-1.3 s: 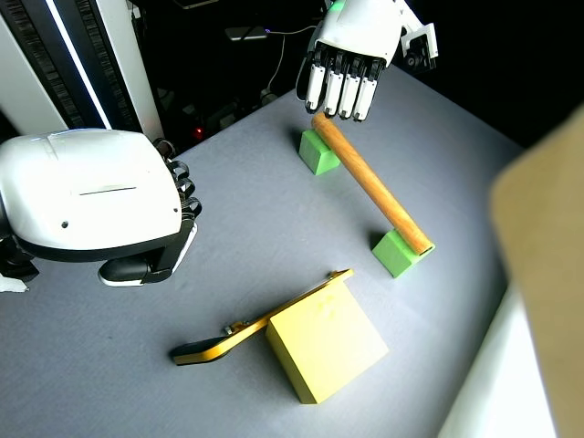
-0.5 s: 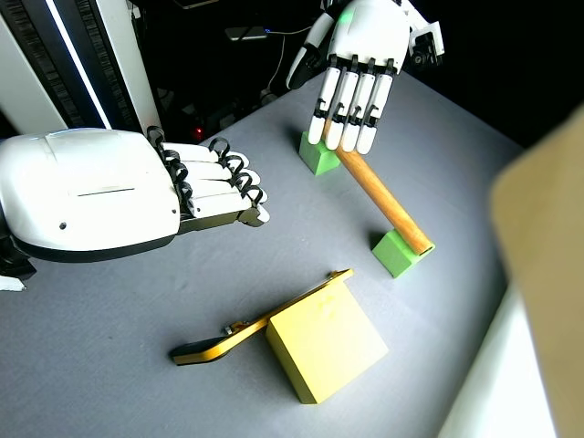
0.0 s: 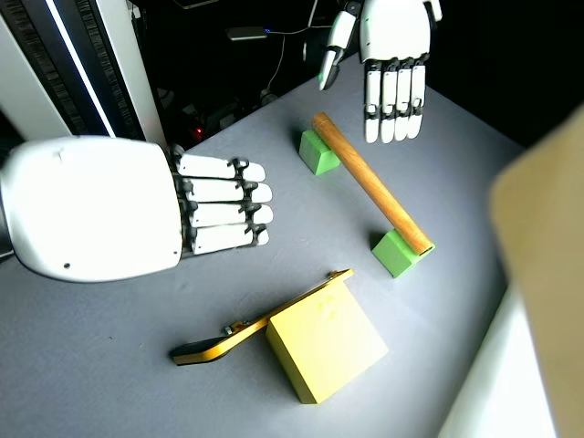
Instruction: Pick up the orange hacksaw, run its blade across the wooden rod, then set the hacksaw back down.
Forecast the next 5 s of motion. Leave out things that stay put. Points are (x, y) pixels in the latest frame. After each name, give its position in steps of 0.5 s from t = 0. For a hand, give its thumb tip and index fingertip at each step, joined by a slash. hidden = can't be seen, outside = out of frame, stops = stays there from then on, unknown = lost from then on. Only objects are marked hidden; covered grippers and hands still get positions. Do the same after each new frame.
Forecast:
orange hacksaw with black handle: (262, 319) (262, 319) (262, 319) (262, 319) (262, 319) (262, 319) (262, 319) (262, 319) (262, 319) (248, 310) (232, 297)
left white robot hand: (177, 151)/(262, 173) (172, 201)/(262, 237) (167, 252)/(263, 301) (163, 294)/(263, 354) (166, 305)/(262, 362) (169, 316)/(261, 370) (176, 319)/(262, 369) (195, 321)/(273, 369) (216, 318)/(292, 372) (218, 309)/(281, 350) (215, 300)/(262, 321)
right white robot hand: (323, 88)/(370, 141) (311, 79)/(355, 133) (300, 71)/(339, 126) (290, 66)/(326, 121) (290, 75)/(326, 128) (289, 83)/(327, 135) (287, 86)/(325, 137) stops

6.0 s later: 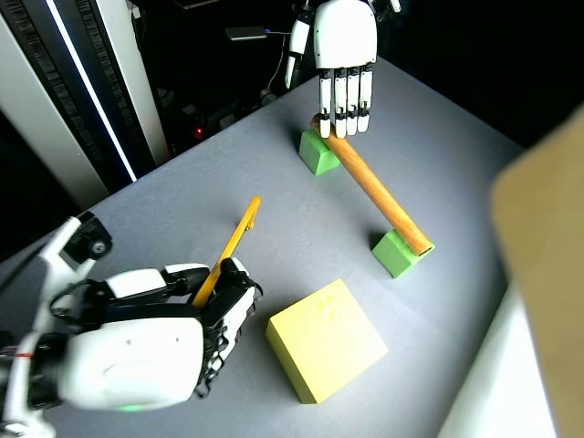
orange hacksaw with black handle: (217, 271) (271, 263) (325, 255) (377, 239) (397, 210) (391, 199) (368, 202) (352, 204) (367, 200) (382, 195) (397, 185)
left white robot hand: (206, 270)/(228, 263) (268, 254)/(292, 248) (329, 238)/(357, 233) (389, 216)/(417, 211) (407, 190)/(432, 188) (395, 183)/(417, 184) (358, 192)/(377, 193) (331, 198)/(347, 199) (344, 196)/(359, 197) (357, 193)/(371, 194) (374, 183)/(388, 184)

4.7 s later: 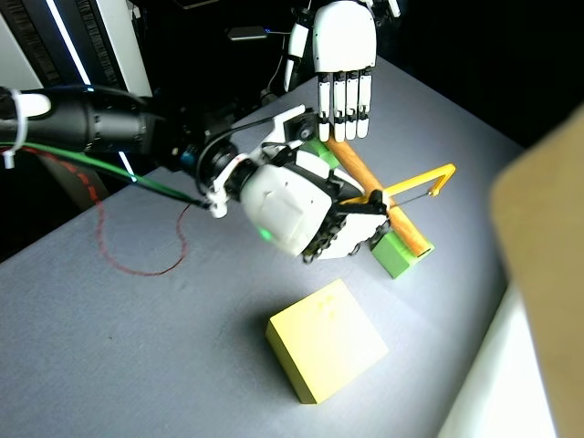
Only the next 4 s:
orange hacksaw with black handle: (388, 193) (396, 184) (369, 194) (312, 205) (255, 261) (245, 263) (249, 281) stops
left white robot hand: (362, 192)/(376, 193) (373, 182)/(387, 183) (343, 193)/(355, 194) (285, 203)/(297, 203) (224, 255)/(234, 265) (215, 255)/(224, 263) (206, 252)/(231, 305) (241, 129)/(317, 202) (217, 117)/(245, 130)
right white robot hand: (287, 90)/(324, 141) (287, 90)/(324, 141) (287, 90)/(324, 141) (287, 90)/(323, 141) (286, 91)/(322, 142) (287, 91)/(321, 143) (276, 87)/(300, 142) (267, 69)/(283, 125) (250, 47)/(265, 104)

